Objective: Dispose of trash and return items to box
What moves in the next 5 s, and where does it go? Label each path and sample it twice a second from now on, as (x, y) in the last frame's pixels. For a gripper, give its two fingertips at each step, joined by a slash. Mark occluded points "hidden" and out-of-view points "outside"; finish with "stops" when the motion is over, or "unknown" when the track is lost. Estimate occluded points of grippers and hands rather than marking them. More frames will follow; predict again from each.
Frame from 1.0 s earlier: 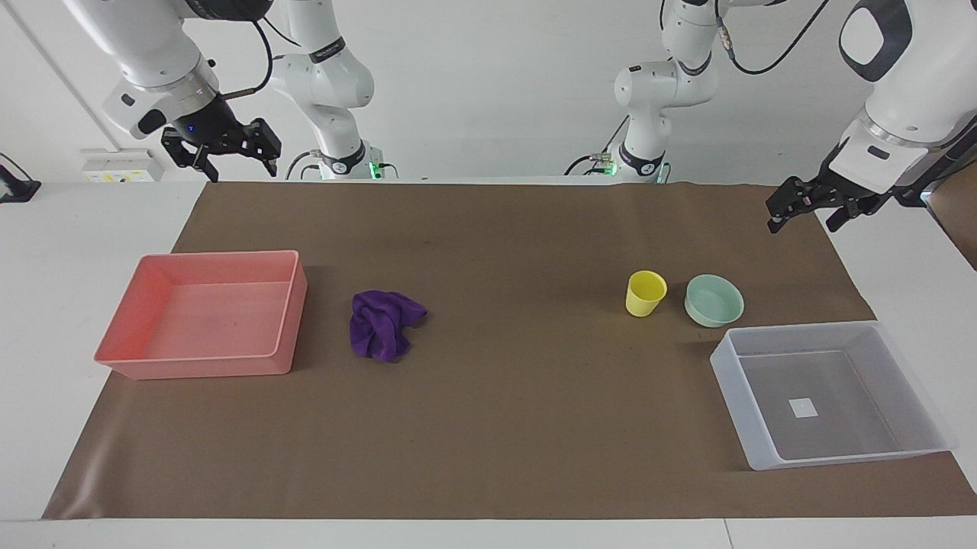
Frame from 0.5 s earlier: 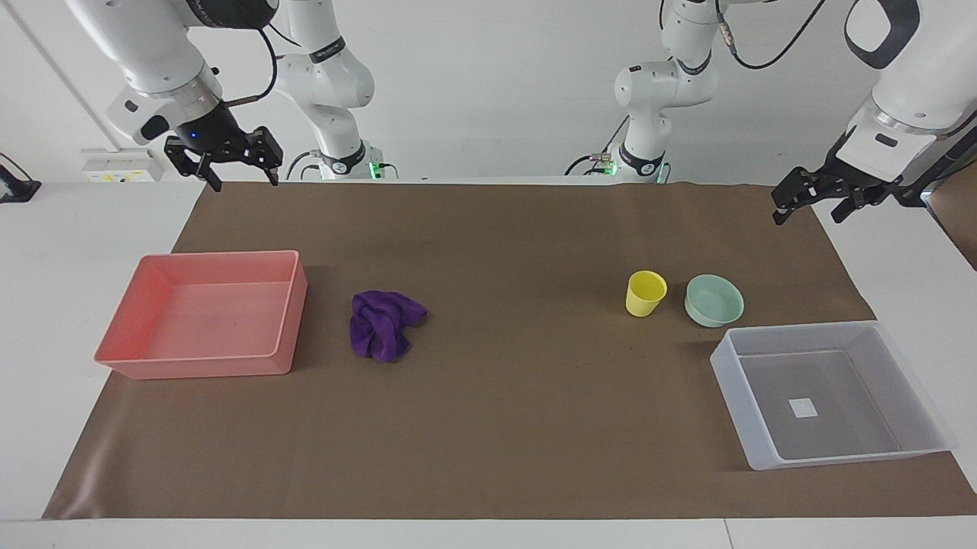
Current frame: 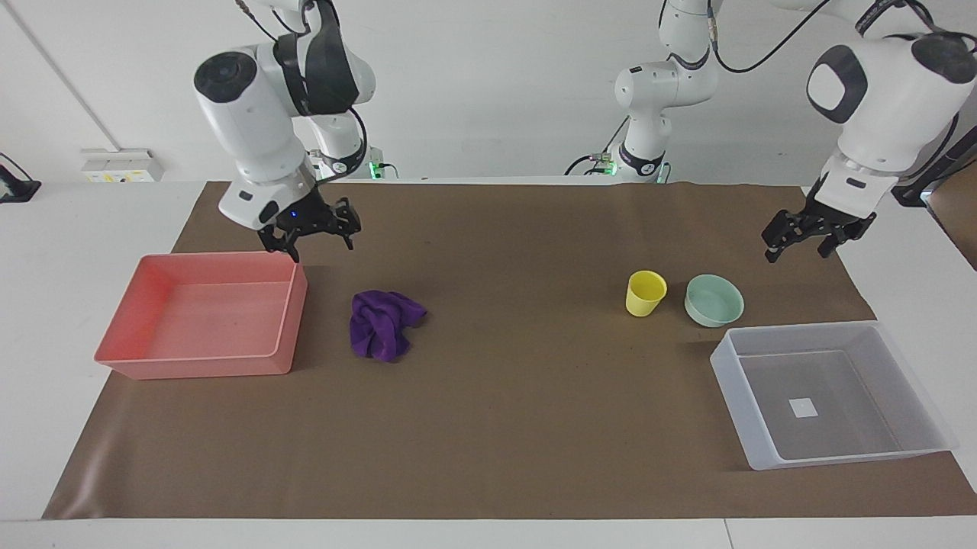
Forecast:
purple cloth: (383, 323) (383, 323) (383, 326) (382, 331) (324, 296) (261, 283) (242, 296) (243, 309) stops
mint green bowl: (713, 300) (713, 300) (713, 300) (734, 269) (768, 301) (785, 360) (787, 389) (785, 399) stops
robot's left gripper: (773, 260)/(820, 255) (721, 292)/(758, 286) (723, 301)/(738, 298) (758, 266)/(760, 265) (790, 287)/(791, 286) (801, 370)/(802, 369) (804, 385)/(805, 384) (813, 365)/(833, 356) (695, 262)/(732, 252) (659, 275)/(693, 264) (660, 285)/(677, 279)
robot's right gripper: (300, 260)/(349, 249) (359, 320)/(401, 308) (369, 325)/(401, 316) (379, 324)/(384, 323) (327, 286)/(333, 285) (236, 265)/(241, 264) (233, 283)/(237, 283) (234, 298)/(246, 296) (223, 301)/(268, 292) (278, 292)/(325, 288) (257, 242)/(310, 237)

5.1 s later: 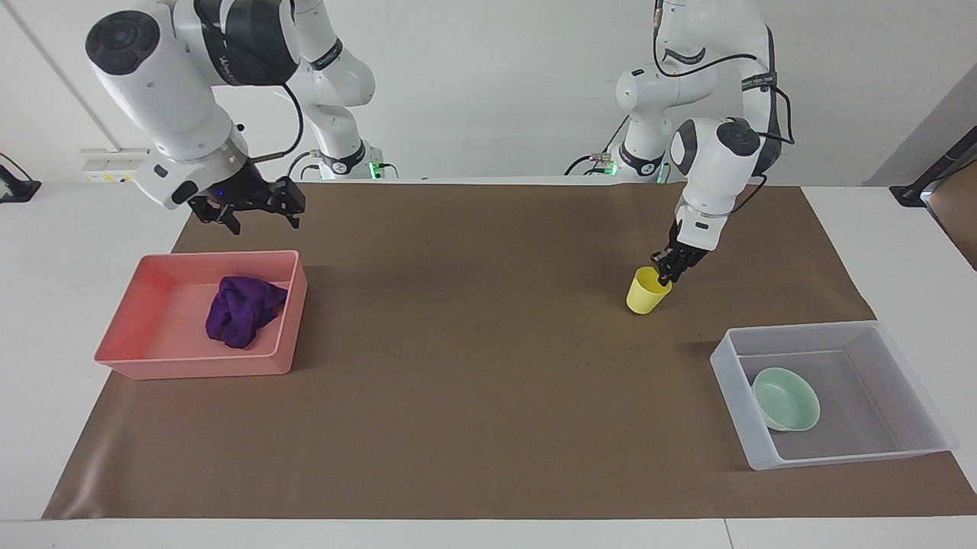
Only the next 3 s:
yellow cup: (647, 290) (667, 291) (793, 356) (789, 392) stops
robot's left gripper: (663, 285)/(673, 281) (683, 281)/(684, 281) (813, 337)/(814, 337) (808, 380)/(809, 380) (803, 376)/(825, 363) (779, 282)/(825, 268) (753, 213)/(802, 207)
robot's right gripper: (240, 229)/(294, 224) (197, 191)/(254, 188) (196, 186)/(253, 182) (199, 184)/(257, 179) (214, 185)/(271, 181) stops

